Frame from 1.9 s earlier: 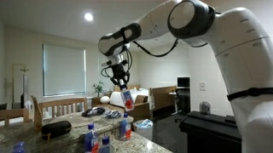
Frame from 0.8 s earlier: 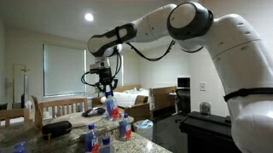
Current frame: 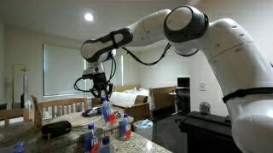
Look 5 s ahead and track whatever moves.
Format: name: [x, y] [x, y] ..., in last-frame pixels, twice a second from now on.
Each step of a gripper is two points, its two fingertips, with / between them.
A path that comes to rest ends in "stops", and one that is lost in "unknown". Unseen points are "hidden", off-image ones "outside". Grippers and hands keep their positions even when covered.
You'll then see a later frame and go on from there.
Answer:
Fiji water bottle with blue cap: [108, 112] [104, 118] [108, 117] [108, 129] [105, 134] [101, 136] [102, 138] [103, 142] [105, 145] stops
gripper: [103, 103]/[108, 101] [97, 111]/[102, 109] [104, 106]/[109, 104] [104, 120]/[109, 118] [98, 125]/[103, 123] [96, 126]/[101, 124] [94, 127]/[100, 124] [89, 129]/[101, 124] [89, 128]/[103, 123] [87, 119]/[101, 114] [92, 111]/[108, 106]

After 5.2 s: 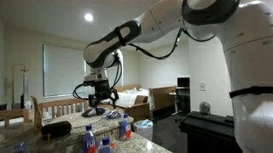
gripper: [98, 113]/[114, 108] [100, 116]/[116, 110] [92, 123]/[108, 117] [94, 125]/[111, 119] [86, 144]/[106, 136] [93, 137]/[112, 130] [97, 139]/[116, 132] [95, 151]/[113, 142] [101, 150]/[109, 145] [97, 149]/[112, 142] [97, 148]/[112, 141]

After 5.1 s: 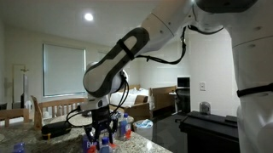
Fiji water bottle with blue cap: [106, 151] [105, 151] [103, 149] [94, 140] [102, 120] [105, 117] [105, 117] [103, 121] [105, 122] [107, 124] [108, 128]
gripper: [99, 148]/[111, 142] [101, 147]/[108, 143] [100, 139]/[107, 135] [84, 131]/[92, 128] [97, 111]/[103, 108] [100, 108]/[106, 106] [102, 108]/[107, 106] [100, 113]/[105, 111] [101, 112]/[106, 110] [104, 115]/[109, 113] [104, 121]/[109, 118]

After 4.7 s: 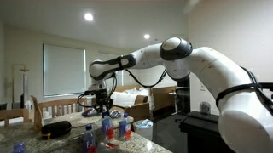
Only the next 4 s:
Fiji water bottle with blue cap: [108, 127] [108, 129] [110, 128] [112, 127] [114, 126] [117, 128] [119, 130] stops
gripper: [104, 117]/[109, 116] [104, 121]/[109, 118] [107, 116]/[111, 114] [109, 117]/[113, 115] [111, 118]/[115, 116] [115, 118]/[119, 116] [114, 114]/[123, 111] [115, 108]/[126, 105] [117, 93]/[129, 92]

